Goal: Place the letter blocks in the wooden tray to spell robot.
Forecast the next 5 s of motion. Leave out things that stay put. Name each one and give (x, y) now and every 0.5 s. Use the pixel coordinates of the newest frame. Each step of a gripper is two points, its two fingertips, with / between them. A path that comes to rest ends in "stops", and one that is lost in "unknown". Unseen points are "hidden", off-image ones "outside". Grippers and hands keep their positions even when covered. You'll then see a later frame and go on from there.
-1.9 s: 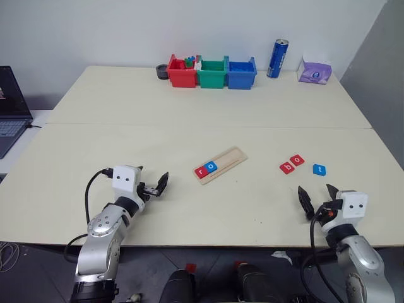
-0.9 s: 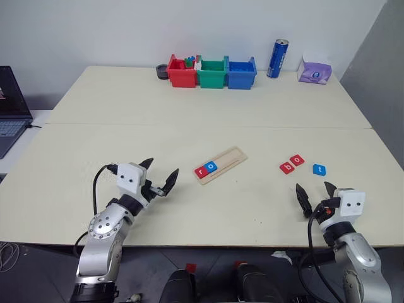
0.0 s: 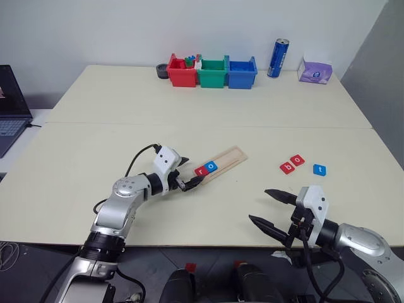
wooden tray: (220, 165) (220, 165) (220, 165) (222, 165) (228, 189) (235, 199) stops
red letter r block: (201, 172) (201, 172) (201, 172) (203, 172) (205, 191) (210, 196) stops
blue letter o block: (211, 167) (211, 167) (211, 167) (213, 167) (217, 188) (222, 196) stops
left gripper: (189, 159)/(205, 176) (196, 166)/(210, 183) (199, 164)/(213, 182) (200, 165)/(212, 181) (207, 182)/(212, 203) (213, 187)/(213, 211) (213, 188)/(212, 215) (198, 175)/(200, 200) (190, 171)/(194, 198) (187, 180)/(188, 209) (186, 184)/(187, 214)
right gripper: (249, 215)/(264, 191) (244, 218)/(259, 193) (242, 219)/(258, 193) (241, 218)/(256, 191) (252, 219)/(267, 193) (262, 227)/(275, 199) (262, 228)/(276, 199) (268, 219)/(282, 193) (274, 192)/(294, 175) (274, 171)/(295, 161) (276, 171)/(294, 163)

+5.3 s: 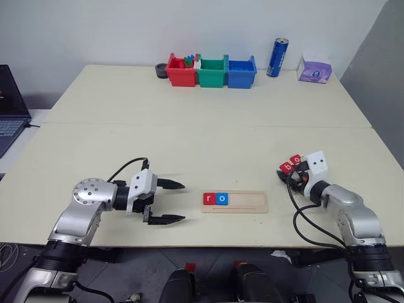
red letter b block: (287, 168) (289, 186) (291, 203) (291, 203) (291, 203) (292, 203) (274, 199) (248, 198) (240, 198) stops
left gripper: (186, 187)/(186, 217) (190, 189)/(189, 219) (192, 190)/(191, 221) (193, 189)/(192, 220) (195, 189)/(194, 218) (194, 189)/(194, 218) (192, 189)/(191, 219) (191, 187)/(191, 216) (192, 186)/(193, 215) stops
right gripper: (276, 170)/(293, 164) (282, 189)/(296, 185) (279, 203)/(300, 201) (277, 206)/(301, 195) (285, 213)/(296, 191) (285, 212)/(290, 194) (274, 206)/(276, 193) (247, 206)/(249, 192) (240, 205)/(242, 191) (237, 207)/(239, 188) (239, 209)/(242, 182)

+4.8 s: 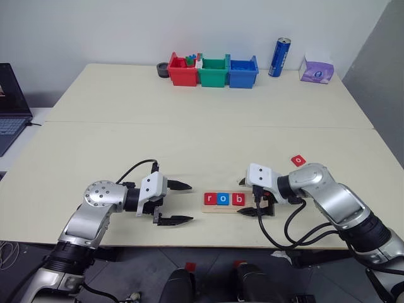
red letter o block: (297, 160) (297, 160) (297, 160) (297, 160) (297, 160) (298, 161) (297, 172) (294, 200) (295, 201) (295, 201) (284, 201)
right gripper: (237, 211)/(239, 184) (242, 206)/(247, 179) (263, 190)/(277, 169) (287, 172)/(309, 159) (291, 165)/(314, 159) (287, 161)/(305, 155) (289, 174)/(303, 168) (287, 202)/(301, 198) (282, 191)/(310, 191) (286, 206)/(299, 184) (280, 212)/(287, 191)

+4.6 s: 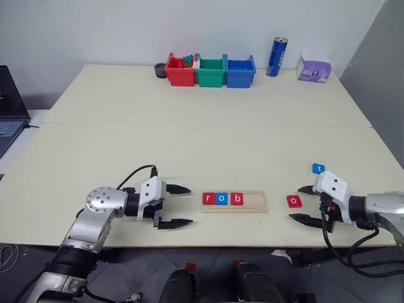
red letter o block: (294, 201) (282, 201) (269, 200) (257, 200) (254, 198) (252, 198) (252, 198) (252, 198) (248, 199) stops
right gripper: (288, 215)/(297, 190) (278, 211)/(284, 191) (267, 208)/(270, 192) (257, 207)/(259, 193) (253, 205)/(255, 191) (252, 209)/(253, 186) (260, 198)/(260, 188) (260, 198)/(261, 197) (254, 199)/(255, 197) (248, 194)/(249, 192) (271, 181)/(283, 179)

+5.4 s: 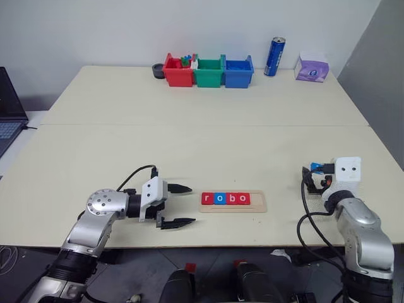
blue letter t block: (318, 169) (318, 169) (321, 177) (304, 190) (291, 200) (292, 200) (294, 201) (286, 200) (261, 196) stops
right gripper: (303, 167)/(331, 164) (306, 163)/(329, 164) (312, 175)/(327, 176) (291, 182)/(314, 182) (276, 178)/(306, 178) (282, 196)/(300, 185) (288, 213)/(294, 191) (285, 207)/(288, 194) (261, 204)/(263, 190) stops

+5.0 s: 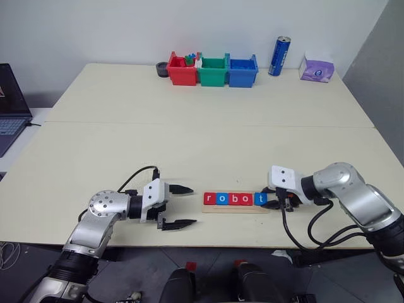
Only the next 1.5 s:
left gripper: (194, 191)/(197, 220) (194, 191)/(197, 220) (189, 190)/(194, 219) (183, 187)/(187, 216)
right gripper: (260, 206)/(262, 191) (259, 210)/(259, 183) (269, 205)/(272, 192) (268, 217)/(273, 187)

